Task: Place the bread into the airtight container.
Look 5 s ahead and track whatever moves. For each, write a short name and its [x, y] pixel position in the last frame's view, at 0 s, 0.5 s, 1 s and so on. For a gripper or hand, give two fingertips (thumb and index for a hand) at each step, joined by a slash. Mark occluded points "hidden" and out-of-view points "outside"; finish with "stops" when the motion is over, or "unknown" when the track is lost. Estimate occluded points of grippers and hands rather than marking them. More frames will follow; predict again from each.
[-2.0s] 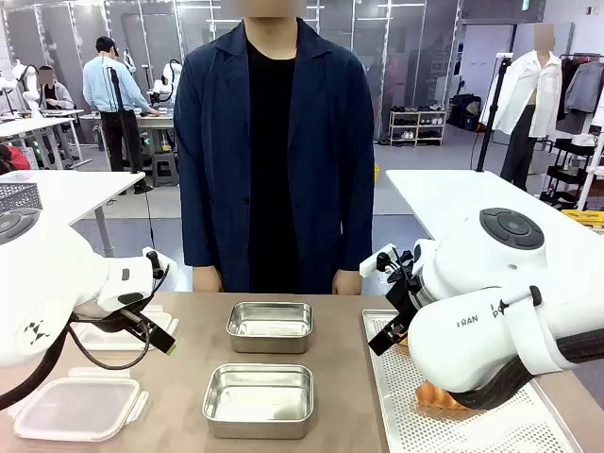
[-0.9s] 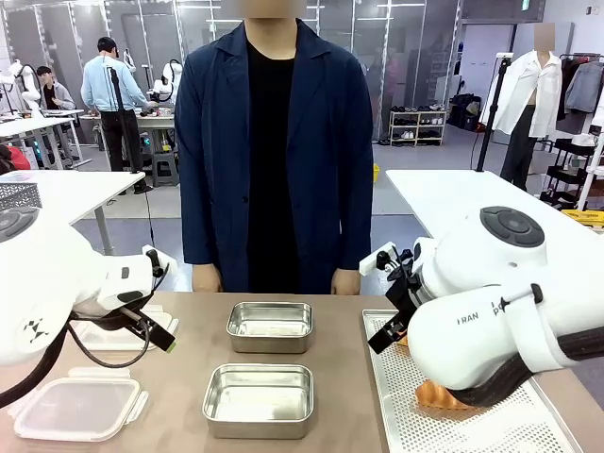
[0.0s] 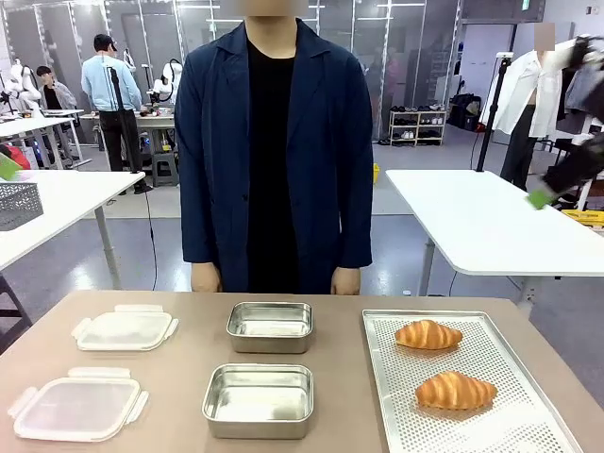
robot's left gripper: [15, 178]/outside outside outside stops
robot's right gripper: [579, 182]/[537, 202] outside outside outside [529, 217]/[555, 266] [481, 296]/[505, 339] [460, 332]/[479, 374] [457, 356]/[473, 395] [449, 363]/[463, 402] [452, 380]/[462, 412] [453, 382]/[460, 404]

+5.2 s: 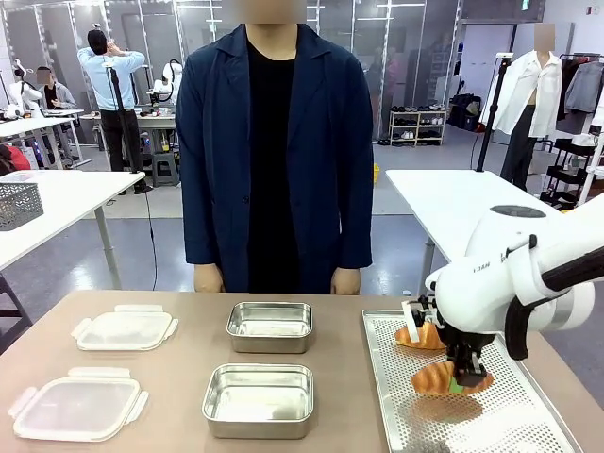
large croissant: [452, 379] [386, 360] [322, 348] [263, 368] [261, 384] [257, 392] [257, 410] stops
hand on the left: [224, 292]/[216, 301] [224, 292]/[216, 301] [224, 292]/[216, 301] [223, 292]/[215, 301] [223, 292]/[215, 301] [224, 292]/[216, 301] [225, 292]/[218, 301] [226, 292]/[218, 301] [227, 290]/[220, 299] [236, 286]/[230, 295] [206, 302]/[199, 310]
hand on the right: [332, 293]/[340, 303] [332, 293]/[340, 303] [332, 293]/[340, 303] outside outside outside outside outside outside outside [300, 303]/[302, 312]
robot's right gripper: [450, 374]/[455, 391] [420, 332]/[422, 349] [317, 342]/[312, 360] [270, 361]/[260, 379] [269, 369]/[253, 399] [266, 362]/[248, 397] [265, 363]/[248, 396] [265, 363]/[248, 396] [265, 363]/[248, 397] [313, 306]/[300, 337] [427, 246]/[421, 280]

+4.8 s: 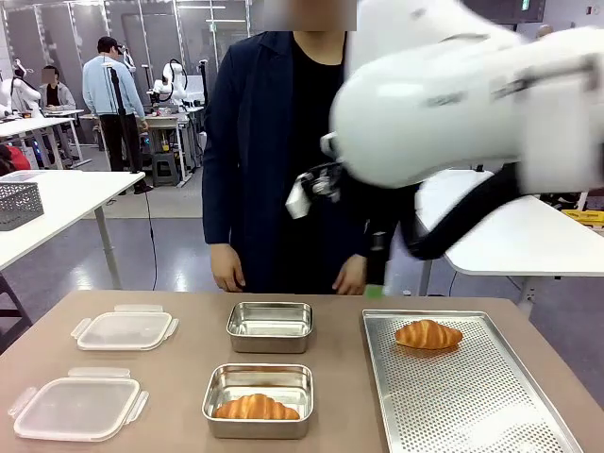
large clear plastic lid: [78, 407] [81, 399] [84, 391] [169, 331] [260, 385] [259, 391] stops
hand on the left: [243, 284]/[239, 292] [149, 329]/[139, 338] [55, 373]/[39, 383] [116, 325]/[117, 344] [216, 371]/[207, 392] [258, 352]/[248, 407] [251, 354]/[206, 414] [215, 341]/[177, 380] [224, 322]/[196, 350] [244, 301]/[228, 320] [264, 280]/[261, 291]
hand on the right: [334, 287]/[339, 294] [249, 326]/[248, 339] [163, 366]/[157, 384] [228, 315]/[227, 334] [303, 376]/[314, 392] [263, 350]/[269, 399] [275, 354]/[307, 414] [316, 345]/[354, 384] [320, 328]/[349, 354] [314, 308]/[331, 324] [308, 288]/[312, 294]
robot's right gripper: [380, 262]/[375, 295] [497, 237]/[484, 268] [484, 287]/[479, 317] [451, 306]/[449, 334] [459, 299]/[454, 325] outside outside outside outside [569, 276]/[562, 297] [456, 269]/[459, 297]

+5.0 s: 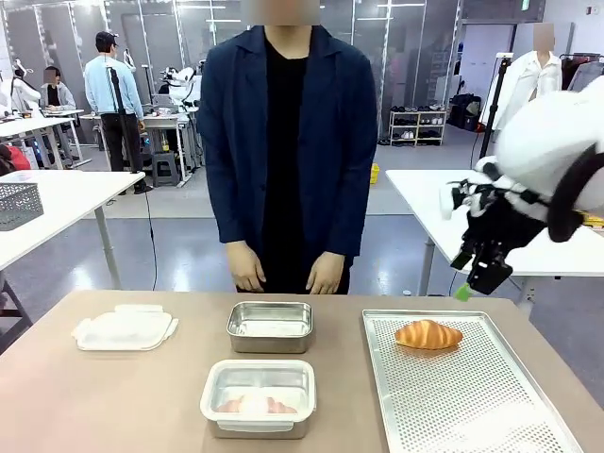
small croissant: [428, 335] [428, 335] [428, 335] [428, 335] [428, 335] [428, 335] [428, 335] [427, 326] [402, 294] [334, 294] [301, 301]
hand on the left: [264, 280]/[261, 291] [238, 274]/[232, 281] [243, 285]/[236, 294] [201, 288]/[193, 295] [199, 290]/[192, 299] [216, 291]/[209, 299] [233, 290]/[227, 298] [230, 290]/[223, 298] [223, 291]/[216, 299] [218, 291]/[210, 299] [218, 291]/[210, 299]
hand on the right: [308, 288]/[312, 294] [362, 281]/[364, 290] [336, 291]/[341, 298] [315, 292]/[322, 299] [303, 292]/[310, 300] [318, 292]/[325, 300] [336, 292]/[342, 301] [334, 293]/[341, 302] [329, 293]/[334, 302] [324, 293]/[331, 302] [323, 293]/[330, 302]
robot's right gripper: [456, 269]/[459, 297] [455, 278]/[462, 304] [446, 279]/[453, 305] [430, 295]/[436, 319] [429, 310]/[434, 333] [425, 321]/[431, 343] [422, 330]/[427, 345] [422, 327]/[425, 338] [398, 290]/[399, 296] [323, 294]/[323, 300] [282, 299]/[281, 304]

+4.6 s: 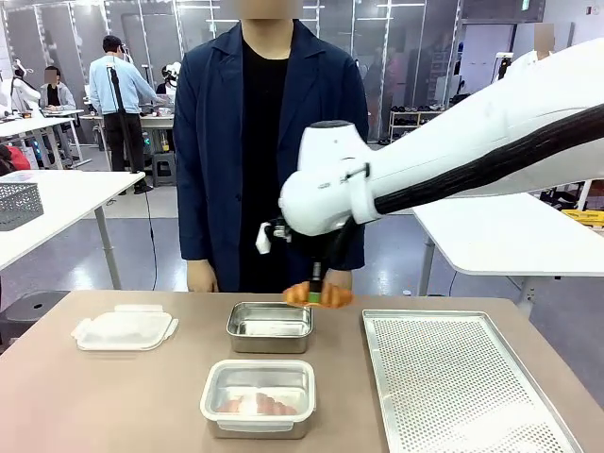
small croissant: [318, 295] [297, 302] [276, 308] [273, 319] [274, 326] stops
small clear plastic lid: [125, 329] [125, 329] [125, 329] [125, 329] [125, 329] [125, 329] [125, 329] [125, 329] [134, 328] [182, 320] [230, 312]
hand on the left: [217, 291]/[210, 299] [218, 291]/[210, 299] [219, 291]/[211, 299] [220, 291]/[212, 299] [220, 291]/[212, 299] [218, 291]/[210, 299] [211, 290]/[203, 298] [193, 287]/[184, 293] [173, 277]/[174, 285] [191, 286]/[188, 295] [208, 296]/[203, 305]
hand on the right: [324, 293]/[330, 302] [323, 293]/[329, 302] [322, 293]/[329, 303] [323, 293]/[329, 303] [323, 293]/[329, 303] [322, 293]/[328, 303] [318, 293]/[325, 303] [299, 290]/[304, 300] [249, 277]/[250, 289] [271, 286]/[276, 297] [293, 295]/[301, 305]
robot's right gripper: [310, 295]/[309, 301] [279, 301]/[277, 306] [273, 296]/[265, 318] [275, 298]/[267, 320] [275, 297]/[267, 320] [275, 297]/[267, 320] [275, 297]/[267, 320] [286, 264]/[276, 285] [355, 208]/[335, 222] [464, 174]/[428, 186] [568, 134]/[519, 148]

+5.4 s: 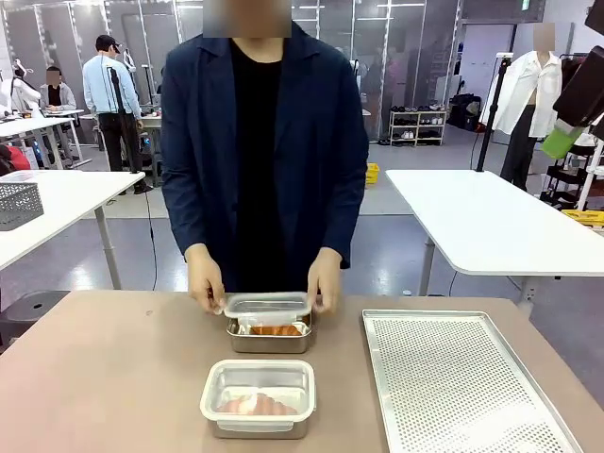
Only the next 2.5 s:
small clear plastic lid: [268, 306] [269, 312] [270, 319] stops
hand on the left: [222, 304]/[214, 312] [244, 300]/[244, 321] [266, 296]/[273, 330] [256, 290]/[260, 316] [247, 284]/[246, 301] [237, 278]/[233, 286]
hand on the right: [311, 302]/[321, 311] [296, 300]/[289, 316] [281, 298]/[257, 320] [300, 283]/[284, 300] [318, 268]/[312, 280] [337, 253]/[340, 260]

